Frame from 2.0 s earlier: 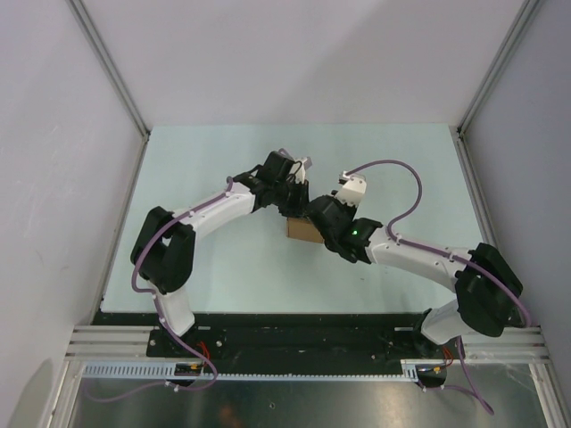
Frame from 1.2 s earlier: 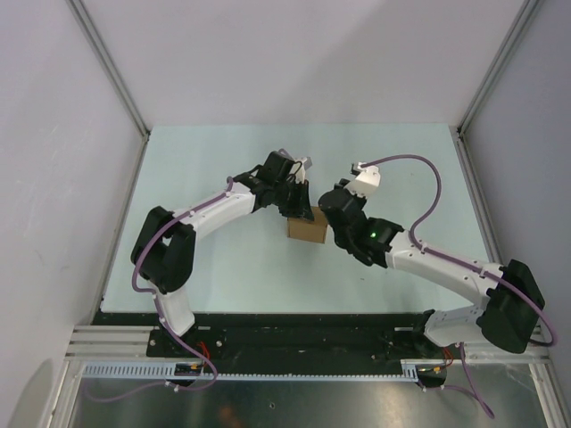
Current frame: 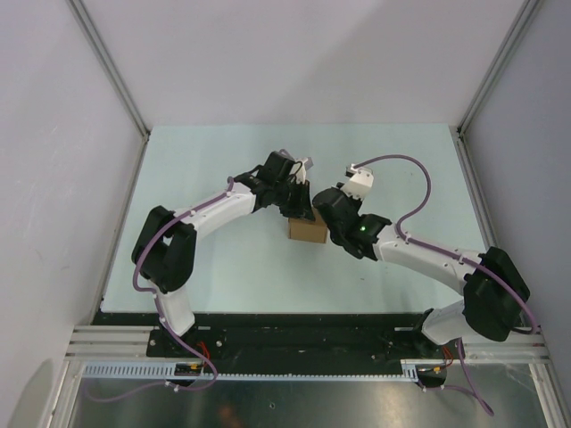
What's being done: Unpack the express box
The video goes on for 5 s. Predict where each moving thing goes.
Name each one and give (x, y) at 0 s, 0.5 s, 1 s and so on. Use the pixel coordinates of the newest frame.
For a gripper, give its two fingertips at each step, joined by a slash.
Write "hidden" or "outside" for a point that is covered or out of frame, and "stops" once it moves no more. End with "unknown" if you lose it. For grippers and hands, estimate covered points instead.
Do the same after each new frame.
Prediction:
yellow utility knife: hidden hidden hidden hidden hidden hidden hidden hidden (374, 222) (366, 233) (368, 229)
robot's left gripper: (313, 220)/(314, 220) (313, 220)/(314, 220) (313, 220)/(314, 220) (313, 220)/(314, 220) (313, 220)/(314, 220) (314, 220)/(315, 220) (315, 220)/(316, 221) (312, 218)/(320, 219) (307, 201)/(321, 202) (282, 194)/(299, 194) (270, 195)/(288, 194)
robot's right gripper: (335, 201)/(337, 202) (336, 203)/(338, 203) (336, 203)/(339, 204) (336, 204)/(338, 204) (335, 205)/(337, 206) (333, 205)/(335, 205) (336, 199)/(338, 199) (366, 192)/(368, 193) (377, 226)/(378, 227) (361, 231)/(362, 233) (360, 227)/(376, 243)

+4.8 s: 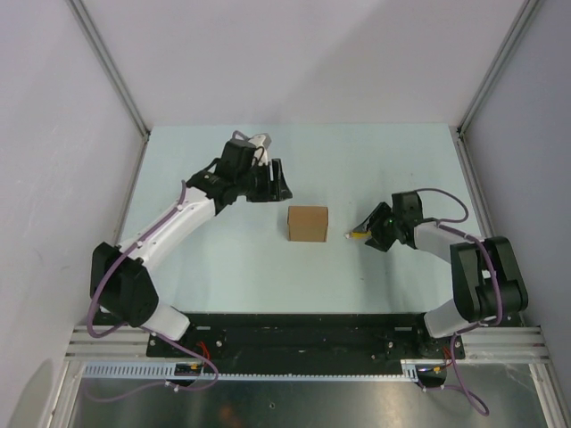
brown cardboard box: (308, 224) (308, 224) (308, 224) (308, 225) (309, 228) (310, 234) (309, 234) (309, 235) (307, 238) stops
robot's left gripper: (273, 195)/(290, 194) (266, 192)/(285, 191) (267, 207)/(285, 206) (273, 242)/(281, 241) (285, 242)/(293, 242) (284, 238)/(293, 237) (273, 224)/(287, 221) (281, 226)/(288, 224) (285, 222)/(291, 221) (283, 217)/(291, 216) (283, 214)/(299, 211)
robot's right gripper: (356, 230)/(367, 241) (372, 218)/(393, 234) (329, 205)/(351, 207) (325, 192)/(331, 193) (322, 207)/(327, 207) (323, 222)/(328, 222) (313, 230)/(318, 229) (332, 217)/(332, 217) (322, 237)/(322, 237) (326, 233)/(328, 233) (325, 230)/(332, 231)

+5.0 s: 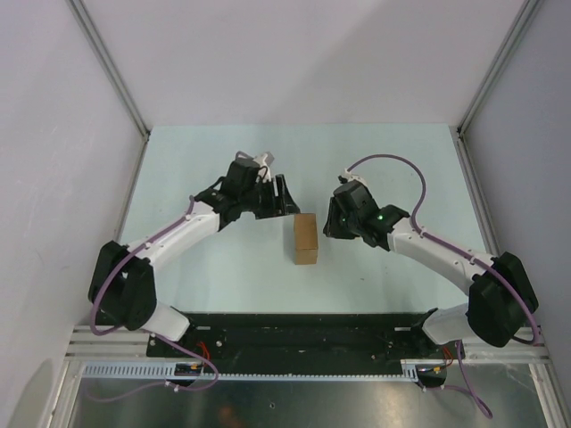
brown cardboard box: (305, 238) (305, 238) (302, 238) (292, 239) (285, 243) stops
robot's left gripper: (282, 212)/(298, 210) (292, 228)/(302, 227) (289, 230)/(295, 230) (267, 234)/(271, 234) (248, 239)/(258, 237) (259, 245)/(270, 242) (261, 244)/(268, 242) (262, 243)/(268, 242) stops
robot's right gripper: (326, 230)/(332, 230) (324, 228)/(330, 229) (318, 233)/(322, 233) (314, 234)/(319, 234) (296, 235)/(299, 234) (287, 235)/(291, 234) (290, 234)/(290, 234) (285, 236)/(286, 236) (278, 240)/(288, 236) stops

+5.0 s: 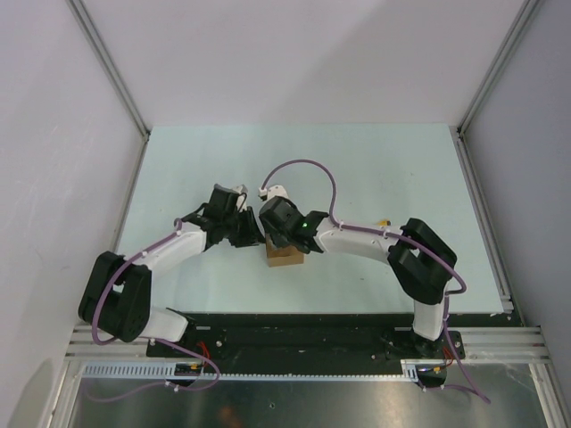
brown cardboard box: (284, 244) (281, 242) (278, 240) (277, 240) (277, 240) (277, 240) (277, 240) (277, 240) (277, 240) (273, 240) (272, 240)
robot's left gripper: (259, 241)/(264, 240) (259, 240)/(264, 239) (257, 238)/(260, 237) (248, 239)/(250, 238) (245, 238)/(254, 235) (250, 236)/(258, 233) (251, 235)/(256, 233) (253, 235)/(258, 233) (255, 236)/(257, 235) (246, 243)/(252, 242) (236, 250)/(242, 248)

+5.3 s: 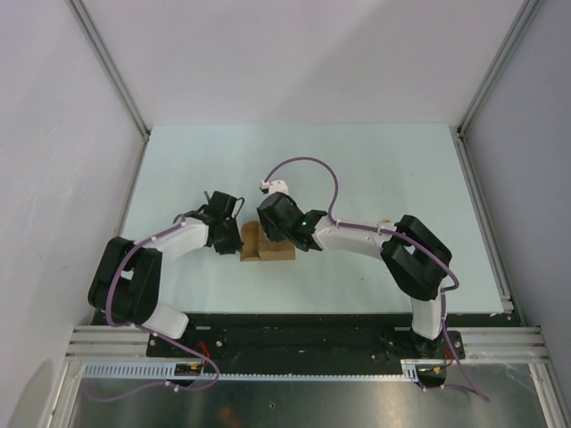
brown cardboard box: (271, 240) (281, 244) (289, 247) stops
robot's left gripper: (235, 250)/(240, 249) (236, 220)/(247, 216) (241, 221)/(250, 218) (261, 236)/(264, 235) (264, 245)/(266, 244) (264, 256)/(265, 256) stops
robot's right gripper: (268, 232)/(281, 228) (276, 236)/(292, 231) (285, 241)/(301, 236) (287, 238)/(301, 234) (285, 234)/(303, 230) (270, 243)/(291, 234) (282, 246)/(302, 238) (295, 238)/(316, 233) (317, 232)/(340, 229) (300, 233)/(324, 228) (276, 242)/(298, 233)

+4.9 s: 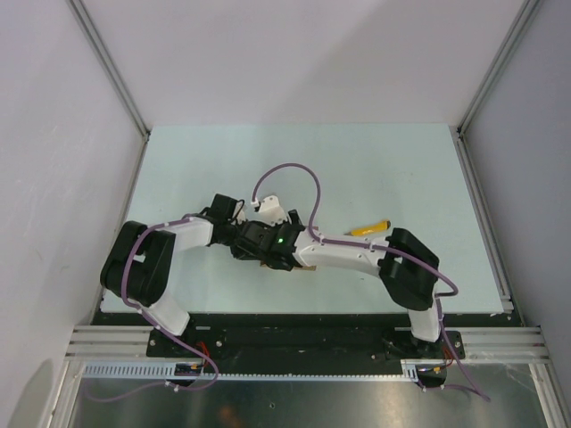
robot's left gripper: (264, 258)/(265, 257) (264, 258)/(265, 257) (265, 258)/(266, 257) (265, 258)/(266, 257) (265, 258)/(266, 257) (263, 257)/(265, 256) (274, 232)/(280, 231) (284, 230)/(298, 234) (296, 231)/(306, 238) (296, 235)/(307, 244) (297, 239)/(306, 247)
robot's right gripper: (278, 241)/(301, 233) (284, 243)/(305, 235) (295, 237)/(318, 231) (304, 235)/(327, 231) (322, 235)/(345, 233) (334, 237)/(347, 237) stops

